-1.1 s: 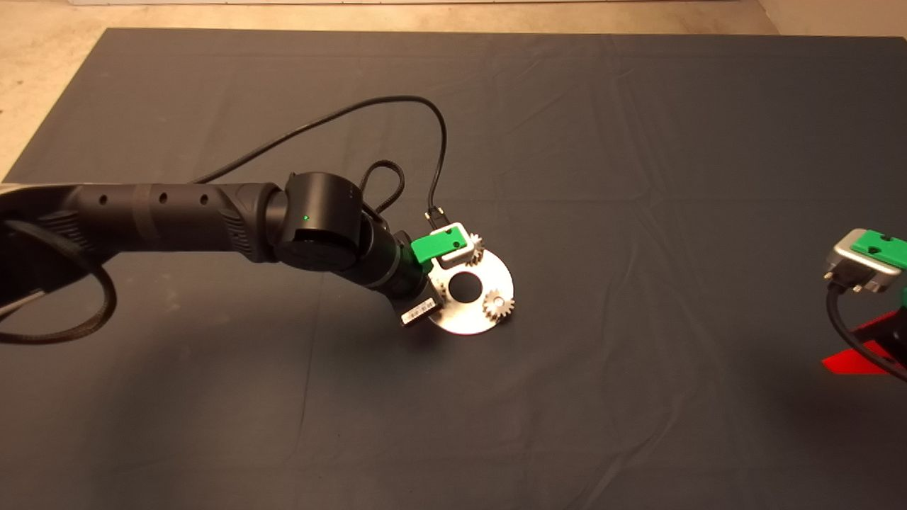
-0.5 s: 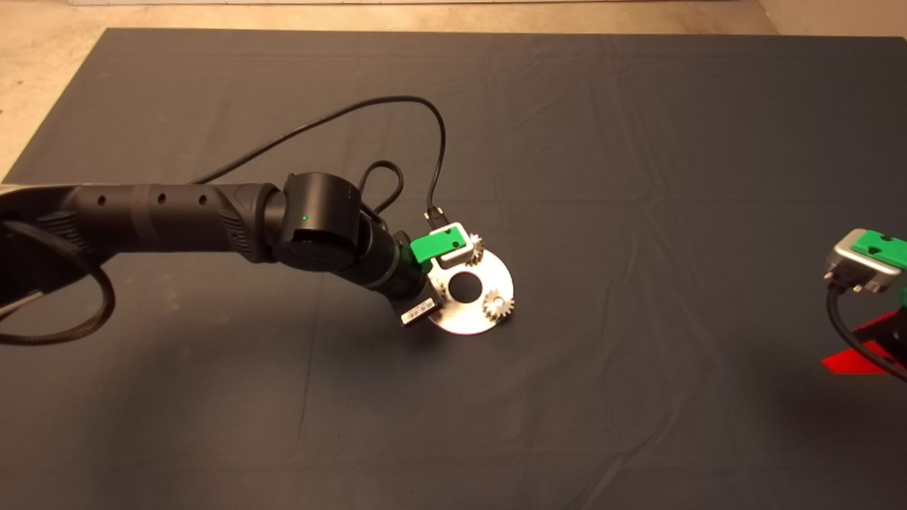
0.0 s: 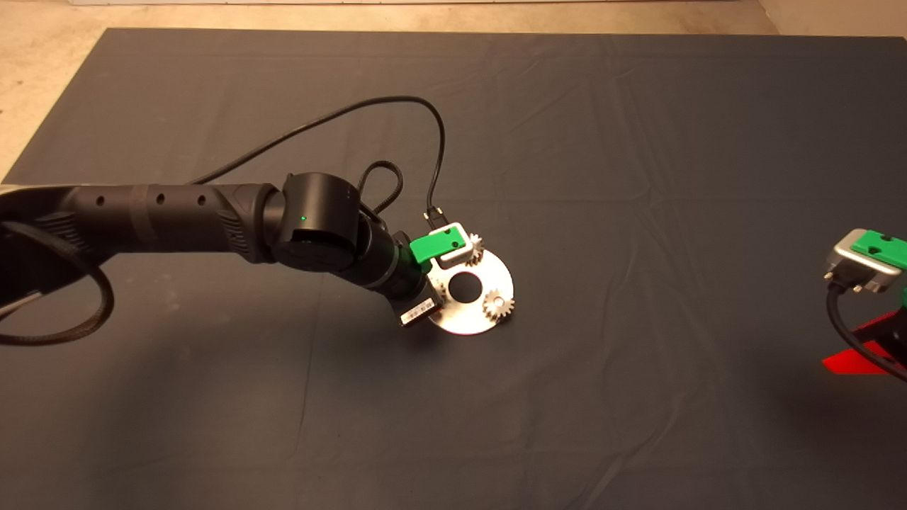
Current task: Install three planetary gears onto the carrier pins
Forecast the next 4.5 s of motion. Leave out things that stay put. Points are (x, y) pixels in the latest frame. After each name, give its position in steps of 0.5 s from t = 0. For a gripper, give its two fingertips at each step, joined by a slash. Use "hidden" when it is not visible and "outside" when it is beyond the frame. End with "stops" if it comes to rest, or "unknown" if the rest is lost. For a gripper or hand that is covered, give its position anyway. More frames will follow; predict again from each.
robot's left gripper: (426, 290)/(434, 305) (423, 295)/(431, 310) (420, 300)/(428, 316) (419, 301)/(429, 319) (419, 297)/(429, 317) (414, 299)/(425, 319) (309, 283)/(327, 305) (194, 366)/(224, 383) (199, 376)/(230, 389) (172, 382)/(205, 391)
robot's right gripper: (833, 362)/(854, 341) (833, 362)/(854, 341) (833, 362)/(854, 341) (833, 362)/(854, 341) (833, 362)/(854, 341) (828, 360)/(848, 339) (681, 325)/(701, 306) (646, 289)/(675, 281) (640, 318)/(669, 310) (607, 348)/(636, 342)

